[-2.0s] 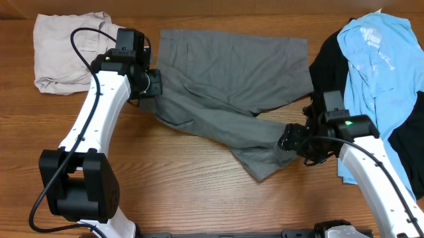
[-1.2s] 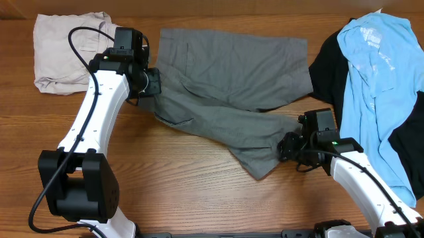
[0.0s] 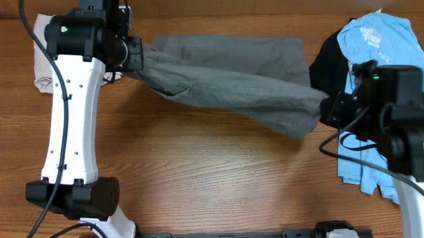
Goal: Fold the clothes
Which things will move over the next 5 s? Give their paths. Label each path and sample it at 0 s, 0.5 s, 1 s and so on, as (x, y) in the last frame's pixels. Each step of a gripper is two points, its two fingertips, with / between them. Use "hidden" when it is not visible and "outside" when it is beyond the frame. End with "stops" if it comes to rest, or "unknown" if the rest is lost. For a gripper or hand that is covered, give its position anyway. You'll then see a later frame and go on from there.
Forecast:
grey shorts: (235, 79) (229, 85) (222, 90) (219, 88) (219, 83) (218, 77) (216, 68) (222, 46) (230, 39) (230, 66) (222, 86)
robot's left gripper: (130, 61)/(130, 61) (123, 73)/(124, 73) (123, 61)/(123, 61) (139, 50)/(139, 50) (138, 70)/(138, 70) (112, 48)/(114, 48) (108, 77)/(108, 77) outside outside (139, 55)/(139, 55) (150, 101)/(150, 101)
robot's right gripper: (322, 104)/(322, 104) (333, 117)/(333, 117) (320, 80)/(320, 80) (296, 54)/(297, 54) (290, 58)/(290, 58) (315, 44)/(315, 44) (319, 62)/(319, 62) outside outside (324, 64)/(324, 64) (300, 92)/(300, 92)

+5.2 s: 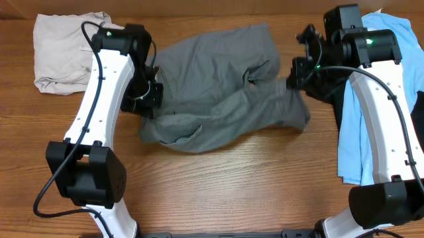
grey shorts: (218, 93) (216, 93) (217, 99) (218, 103) (219, 105) stops
robot's left gripper: (151, 116)/(151, 116) (151, 132)/(152, 132) (155, 149)/(155, 149) (165, 167)/(166, 167) (161, 174)/(178, 174) (164, 98)/(198, 105) (164, 92)/(198, 100) stops
robot's right gripper: (288, 84)/(288, 84) (298, 73)/(298, 73) (306, 123)/(306, 123) (312, 119)/(317, 121) (301, 99)/(315, 103) (289, 57)/(309, 62) (262, 80)/(273, 82) (275, 81)/(275, 81) (259, 76)/(273, 80) (268, 78)/(268, 78) (288, 82)/(289, 82)

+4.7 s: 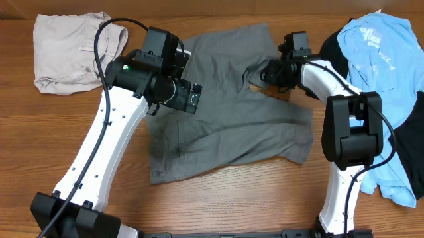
grey shorts: (220, 106) (227, 107) (233, 108) (233, 108) (232, 107) (227, 104) (222, 100) (219, 98) stops
robot's left gripper: (162, 91)/(196, 100) (162, 91)/(196, 100) (157, 81)/(191, 89) (166, 71)/(167, 71) (168, 75)/(168, 75) (161, 50)/(161, 50) (145, 37)/(167, 38) (126, 19)/(159, 22) (113, 39)/(152, 40) (117, 112)/(152, 108) (124, 141)/(155, 135)
robot's right gripper: (270, 79)/(270, 79) (315, 93)/(315, 93) (304, 53)/(320, 57) (293, 58)/(298, 59) (293, 58)/(298, 59) (293, 61)/(298, 62) (293, 48)/(308, 52) (316, 27)/(338, 33) (316, 96)/(339, 102) (290, 141)/(308, 150) (276, 150)/(293, 159)

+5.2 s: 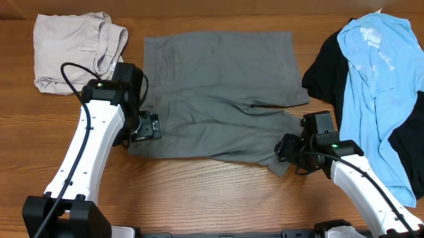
grey shorts: (219, 98) (219, 98) (219, 98) (220, 98) (220, 98) (220, 98) (220, 98) (226, 95) (234, 91) (229, 89) (223, 87)
robot's left gripper: (122, 142)/(153, 136) (120, 154)/(148, 145) (135, 163)/(156, 149) (148, 153)/(148, 153) (147, 152)/(148, 152) (147, 151)/(148, 151) (147, 151)/(147, 151) (142, 115)/(142, 115) (135, 106)/(135, 106) (135, 107)/(135, 107) (131, 92)/(131, 92)
robot's right gripper: (276, 149)/(290, 156) (283, 149)/(284, 150) (283, 150)/(284, 150) (283, 153)/(284, 153) (282, 145)/(297, 164) (281, 148)/(288, 165) (282, 154)/(282, 155) (305, 127)/(306, 128) (327, 125)/(327, 126) (314, 91)/(314, 91) (291, 50)/(291, 50)

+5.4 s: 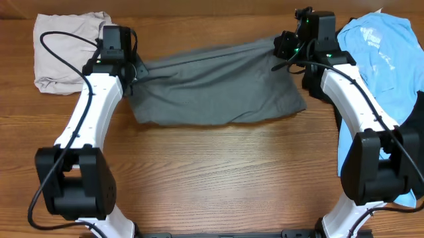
grey shorts: (219, 86) (216, 78) (216, 77) (216, 77) (216, 77) (216, 77) (216, 77) (216, 77) (214, 80) (213, 83) (213, 84)
robot's left gripper: (129, 74)/(129, 73) (116, 51)/(121, 48) (107, 65)/(131, 54) (131, 71)/(155, 65) (133, 80)/(157, 75) (135, 82)/(159, 79) (135, 79)/(159, 76) (148, 80)/(148, 79) (142, 84)/(145, 83) (137, 114)/(156, 109) (122, 113)/(152, 107)
robot's right gripper: (278, 42)/(278, 42) (279, 44)/(279, 44) (268, 39)/(293, 47) (270, 65)/(299, 72) (277, 91)/(308, 95) (272, 74)/(301, 83) (273, 76)/(302, 85) (273, 76)/(302, 84) (274, 75)/(303, 84) stops

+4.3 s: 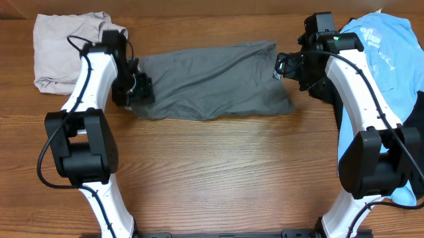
grey shorts: (213, 83) (213, 84) (213, 84) (213, 84) (216, 83) (219, 83) (216, 89) (202, 92) (190, 89) (179, 86) (178, 87)
robot's left gripper: (136, 105)/(154, 100) (130, 112)/(154, 107) (112, 98)/(141, 90) (121, 95)/(146, 88) (128, 95)/(149, 88) (154, 87)/(160, 85) (156, 96)/(156, 96) (137, 80)/(137, 80) (129, 61)/(129, 61) (117, 50)/(118, 50) (155, 55)/(155, 55)
robot's right gripper: (274, 75)/(304, 83) (274, 76)/(304, 83) (274, 74)/(303, 81) (274, 74)/(304, 81) (274, 74)/(304, 81) (274, 73)/(303, 80) (276, 72)/(276, 72) (256, 88)/(256, 88) (240, 98)/(240, 98) (222, 107)/(222, 107) (222, 106)/(222, 106)

